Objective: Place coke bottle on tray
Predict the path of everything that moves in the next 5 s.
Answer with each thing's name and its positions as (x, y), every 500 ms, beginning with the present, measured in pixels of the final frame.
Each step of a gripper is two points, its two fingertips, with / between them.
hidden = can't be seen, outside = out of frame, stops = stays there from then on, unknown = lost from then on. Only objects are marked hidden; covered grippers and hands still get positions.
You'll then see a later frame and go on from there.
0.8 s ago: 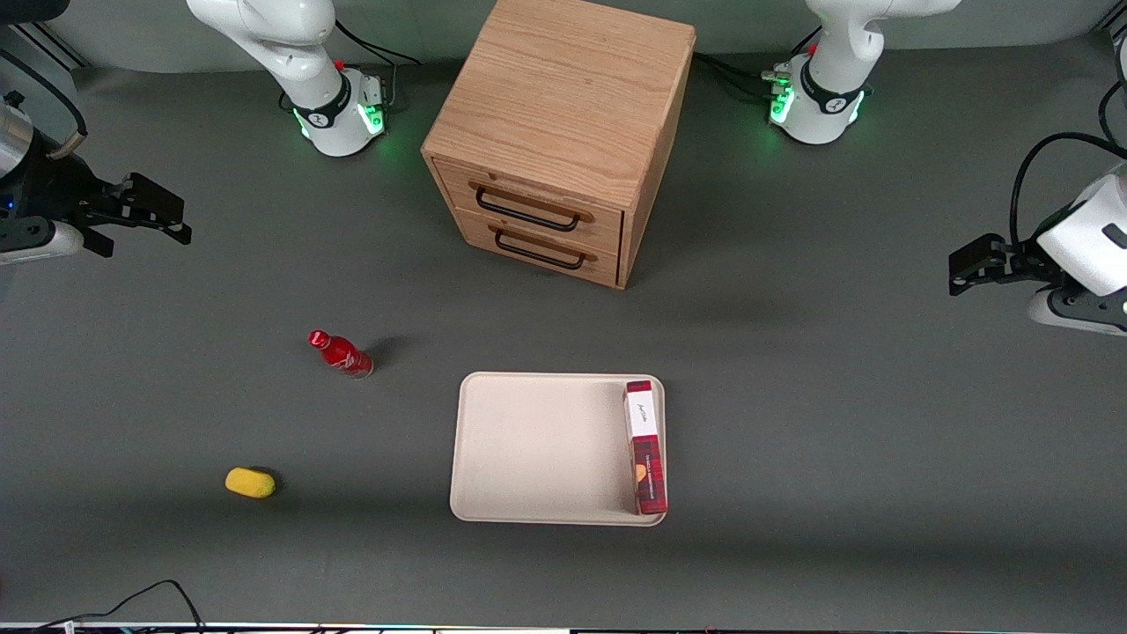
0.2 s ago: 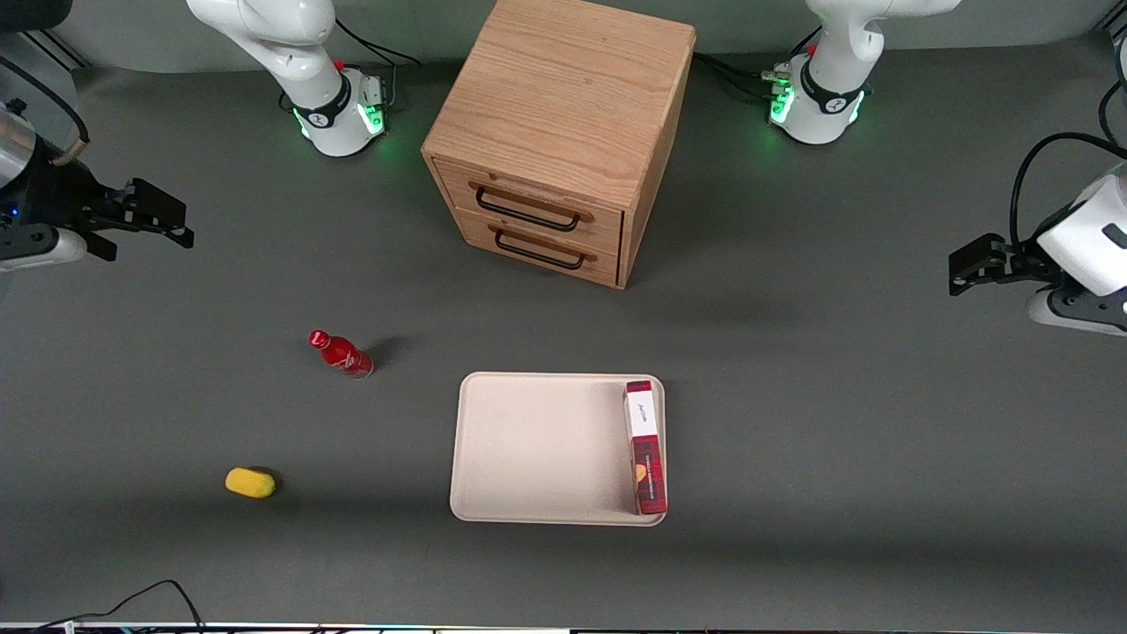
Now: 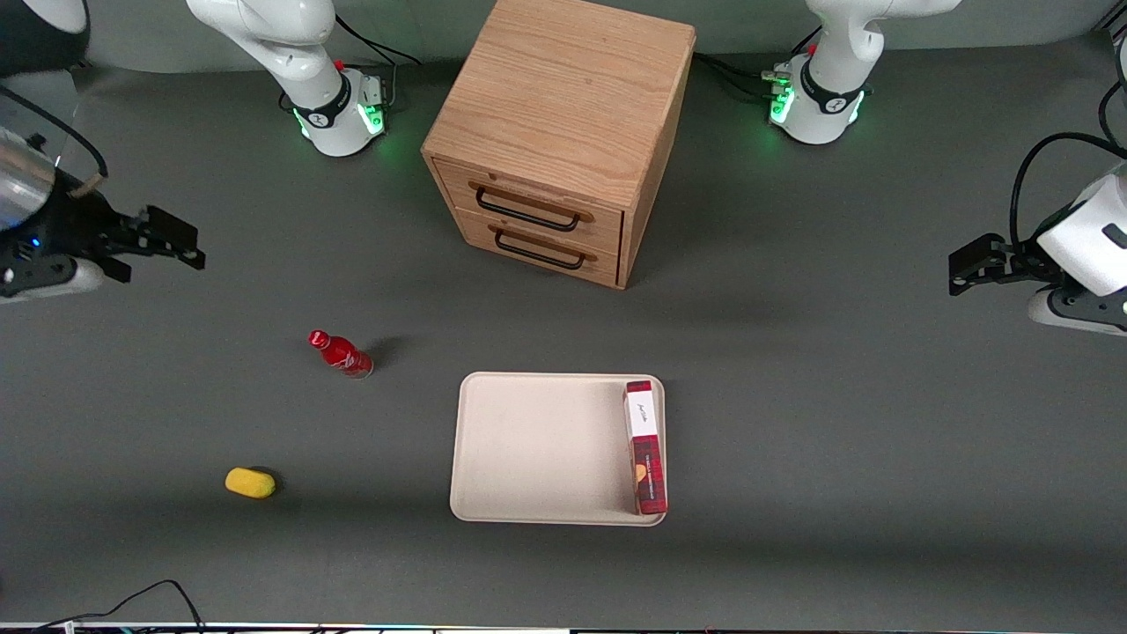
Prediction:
red coke bottle: (343, 354) (343, 354) (343, 354) (343, 354) (343, 354) (338, 349) (311, 326) (248, 276) (281, 310) (367, 389) (429, 447)
gripper: (134, 276)/(202, 264) (222, 337)/(280, 327) (277, 344)/(327, 337) (294, 346)/(340, 338) (304, 348)/(340, 342) (316, 348)/(332, 345) (278, 322)/(297, 319) (199, 258)/(222, 254) (227, 289)/(250, 283) (338, 392)/(359, 383) (412, 456)/(430, 446)

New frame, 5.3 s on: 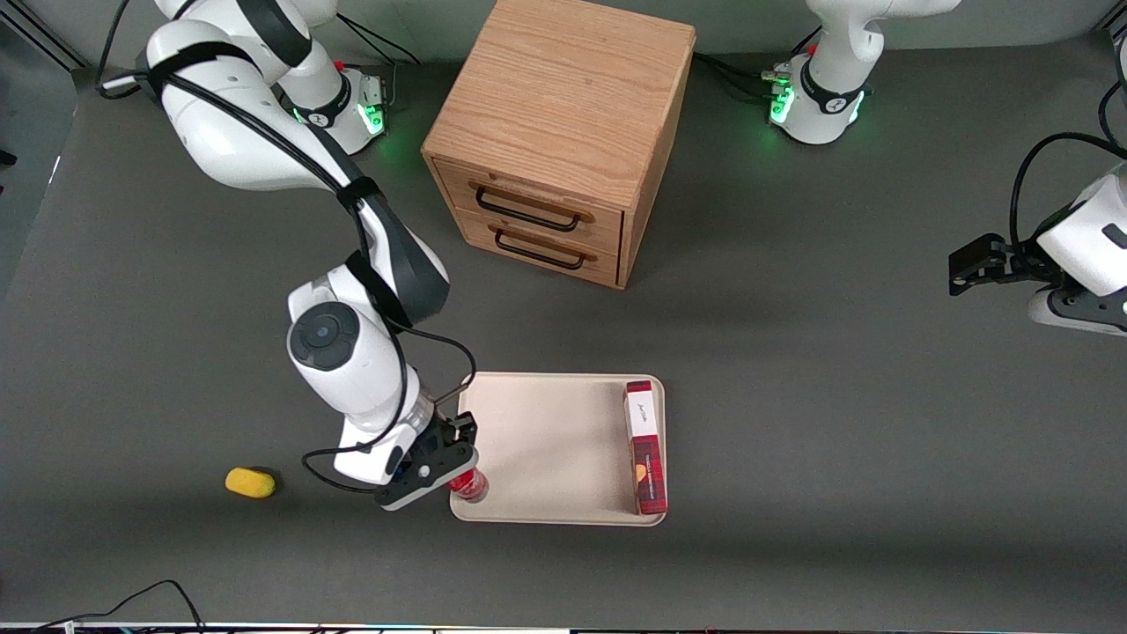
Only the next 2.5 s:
gripper: (444, 474)/(462, 465) (452, 479)/(469, 470) (439, 483)/(479, 464) (370, 450)/(429, 430) (209, 336)/(275, 329) (131, 265)/(201, 263)

